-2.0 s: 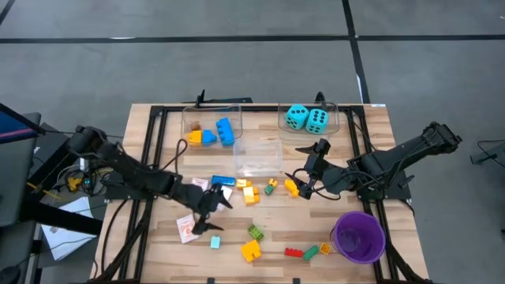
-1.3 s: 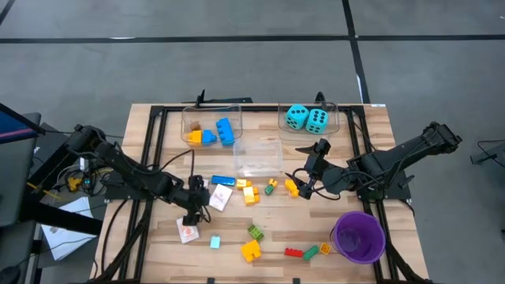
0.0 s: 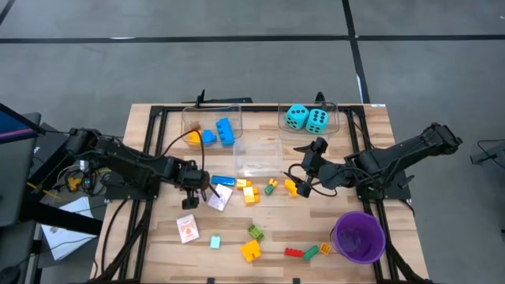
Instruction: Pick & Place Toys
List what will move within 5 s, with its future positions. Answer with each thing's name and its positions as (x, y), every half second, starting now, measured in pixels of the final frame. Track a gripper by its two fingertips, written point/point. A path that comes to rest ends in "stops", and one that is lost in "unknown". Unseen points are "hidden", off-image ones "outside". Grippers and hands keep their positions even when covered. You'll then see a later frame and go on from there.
robot's left gripper: (197, 181)/(198, 200) (201, 181)/(199, 201) (200, 181)/(200, 201) (201, 180)/(199, 200) (202, 181)/(200, 201) (199, 182)/(203, 200) (189, 186)/(206, 193) (185, 191)/(202, 199) (190, 189)/(201, 195) (194, 188)/(200, 192) (194, 183)/(207, 193)

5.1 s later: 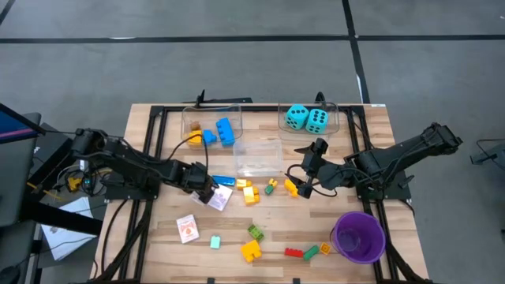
pink-backed playing card box: (202, 194) (204, 196) (196, 195) (192, 195) (192, 196) (193, 197) (194, 197) (201, 194) (214, 196) (232, 199) (252, 201)
robot's left gripper: (193, 183)/(207, 194) (194, 187)/(208, 197) (184, 184)/(197, 195) (187, 184)/(200, 195) (187, 187)/(200, 198) (186, 190)/(199, 202) (187, 191)/(198, 200) (200, 189)/(206, 200) (219, 195)/(216, 209) (241, 195)/(237, 210) (259, 200)/(252, 215)
robot's right gripper: (285, 173)/(294, 151) (285, 173)/(294, 151) (285, 173)/(294, 151) (285, 173)/(294, 151) (285, 173)/(294, 151) (285, 173)/(294, 151) (285, 173)/(294, 151) (285, 173)/(294, 150) (270, 195)/(268, 171) (264, 211)/(258, 185) (258, 219)/(250, 194)

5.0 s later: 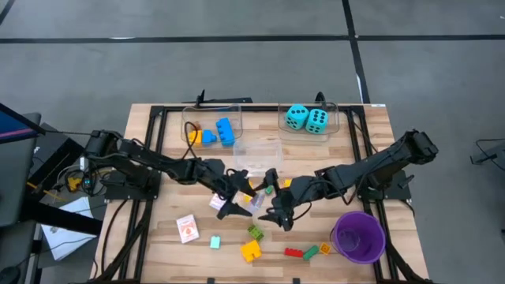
pink-backed playing card box: (252, 201) (255, 202) (256, 203) (255, 209) (249, 186) (260, 163) (263, 160) (265, 160) (267, 159) stops
robot's left gripper: (259, 200)/(252, 215) (261, 200)/(253, 216) (261, 200)/(253, 216) (260, 198)/(251, 216) (235, 178)/(232, 194) (221, 164)/(226, 176) (218, 148)/(223, 160) (213, 141)/(217, 156) (212, 140)/(216, 155) (208, 131)/(211, 145) (203, 125)/(208, 141)
robot's right gripper: (258, 219)/(250, 194) (259, 219)/(250, 196) (257, 214)/(251, 200) (255, 207)/(254, 204) (253, 182)/(253, 178) (263, 153)/(264, 151) (265, 154)/(267, 152) (262, 156)/(264, 154) (269, 153)/(272, 152) stops

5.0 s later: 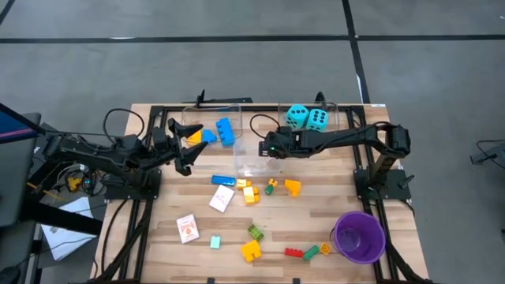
robot's left gripper: (203, 125)/(208, 141) (201, 116)/(207, 131) (201, 116)/(207, 130) (202, 117)/(208, 132) (208, 129)/(211, 146) (211, 165)/(204, 184) (212, 178)/(213, 197) (214, 182)/(221, 205) (180, 207)/(185, 228) (165, 213)/(184, 223) (181, 233)/(200, 234)
robot's right gripper: (271, 150)/(274, 150) (271, 149)/(276, 149) (271, 146)/(276, 146) (270, 138)/(276, 137) (266, 149)/(272, 147) (266, 157)/(271, 154) (273, 153)/(280, 147) (277, 155)/(289, 145) (281, 156)/(293, 146) (281, 155)/(294, 145) (285, 147)/(298, 137)

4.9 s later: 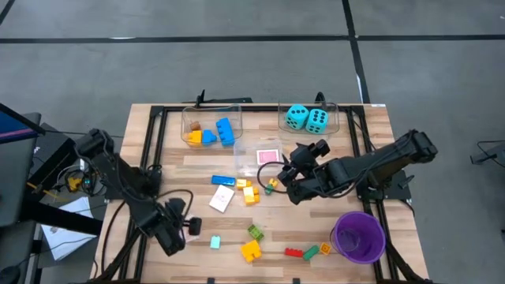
robot's left gripper: (179, 226)/(198, 228) (180, 234)/(199, 233) (165, 221)/(184, 225) (165, 225)/(184, 227) (164, 227)/(183, 230) (163, 224)/(182, 227) (161, 225)/(180, 229) (160, 226)/(179, 230) (161, 225)/(181, 227) (160, 226)/(176, 227) (166, 227)/(170, 227)
robot's right gripper: (283, 152)/(296, 141) (292, 140)/(305, 129) stops

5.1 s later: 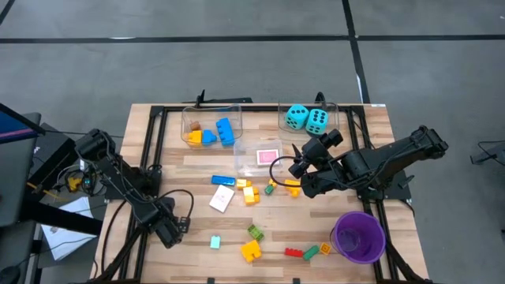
white card box with red emblem: hidden hidden (200, 207) hidden (241, 157) (252, 160) (261, 163) stops
robot's left gripper: (166, 227)/(169, 227) (178, 225)/(180, 226) (211, 210)/(213, 211) (229, 167)/(230, 170) (246, 154)/(247, 156) (255, 149)/(255, 152) (257, 144)/(258, 151) (257, 139)/(257, 148) (247, 146)/(250, 155) (228, 198)/(228, 217) (223, 239)/(219, 265)
robot's right gripper: (293, 143)/(306, 132) (299, 141)/(313, 131) (306, 139)/(320, 129) stops

